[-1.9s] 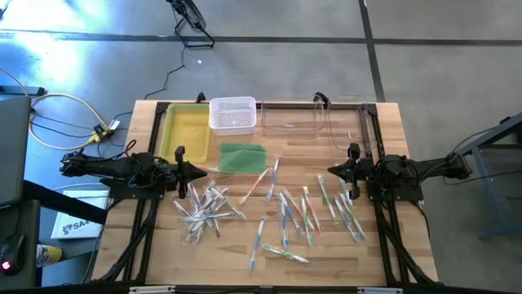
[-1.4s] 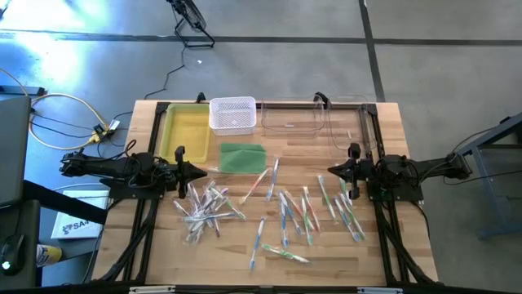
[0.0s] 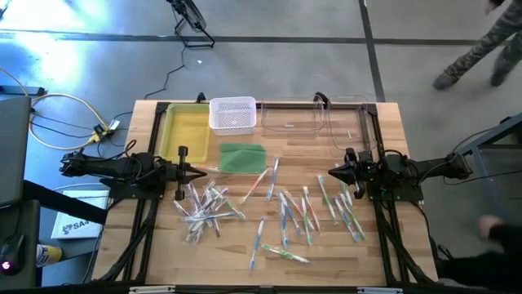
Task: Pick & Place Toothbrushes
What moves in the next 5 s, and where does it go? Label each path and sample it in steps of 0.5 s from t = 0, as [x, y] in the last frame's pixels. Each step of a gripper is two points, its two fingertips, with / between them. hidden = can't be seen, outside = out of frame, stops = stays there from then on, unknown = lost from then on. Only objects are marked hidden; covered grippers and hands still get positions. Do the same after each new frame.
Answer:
robot's right gripper: [329, 172]/[328, 172] [329, 172]/[329, 172] [328, 172]/[328, 172] [329, 172]/[329, 172] [330, 171]/[330, 171] [329, 164]/[329, 164] [318, 165]/[318, 165] [314, 167]/[314, 167] [323, 177]/[324, 176] [336, 181]/[336, 181] [343, 185]/[343, 185]

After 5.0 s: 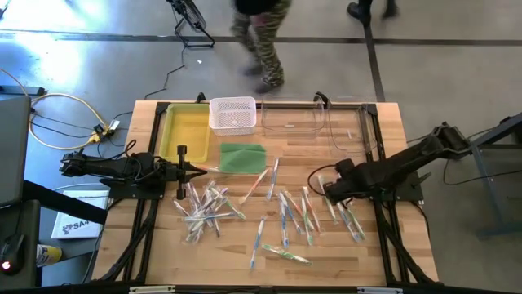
robot's right gripper: [343, 185]/[343, 185] [343, 186]/[343, 186] [340, 183]/[340, 183] [338, 187]/[344, 184] [342, 190]/[350, 188] [339, 187]/[348, 185] [339, 190]/[347, 188] [336, 192]/[344, 190] [339, 186]/[348, 185] stops

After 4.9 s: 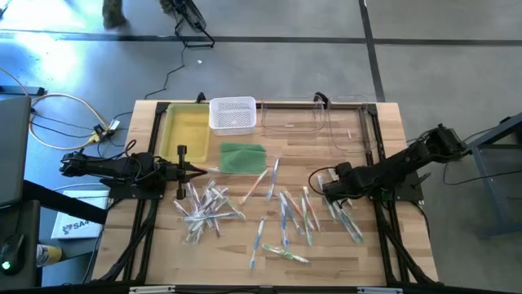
wrapped green toothbrush: [341, 187] [342, 186] [341, 186] [334, 183] [326, 179] [317, 172] [314, 163] [317, 145] [332, 120] [343, 107] [346, 113]
robot's right gripper: [338, 186]/[346, 184] [340, 185]/[341, 185] [343, 185]/[343, 185] [341, 185]/[341, 185] [328, 181]/[329, 180] [318, 172]/[318, 171] [315, 161]/[316, 161] [319, 147]/[319, 146] [334, 121]/[334, 120] [345, 111]/[345, 111] [348, 118]/[348, 118]

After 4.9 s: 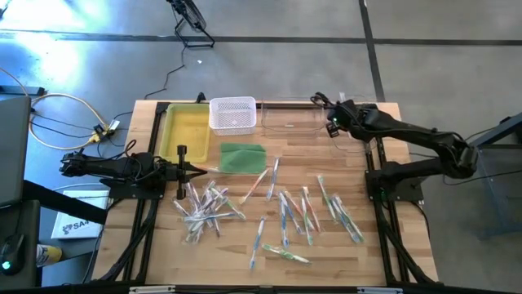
wrapped green toothbrush: [346, 112] [347, 118] [344, 124] [342, 129] [341, 132] stops
robot's right gripper: [348, 117]/[349, 117] [348, 123]/[348, 122] [347, 124]/[348, 124] [346, 127]/[346, 127] [343, 129]/[347, 127] [341, 129]/[345, 127] [326, 127]/[328, 125] [317, 132]/[317, 132] [312, 141]/[313, 141] stops

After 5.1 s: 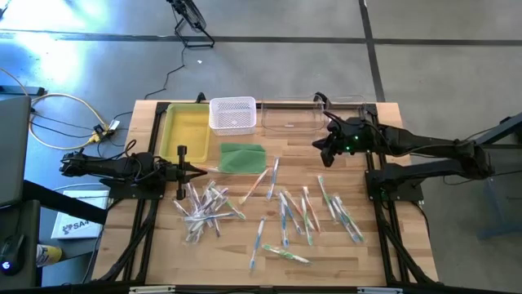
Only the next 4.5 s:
robot's left gripper: [208, 175]/[208, 175] [208, 175]/[208, 176] [208, 175]/[208, 176] [208, 175]/[208, 176] [207, 173]/[207, 174] [209, 172]/[209, 172] [215, 172]/[215, 172] [227, 172]/[227, 173] stops
robot's right gripper: [312, 146]/[312, 146] [306, 151]/[306, 151] [313, 164]/[313, 163] [311, 159]/[311, 159] [304, 162]/[304, 162] [298, 162]/[298, 162] [294, 166]/[295, 166] [306, 162]/[306, 162] [321, 158]/[321, 157] [327, 146]/[327, 146]

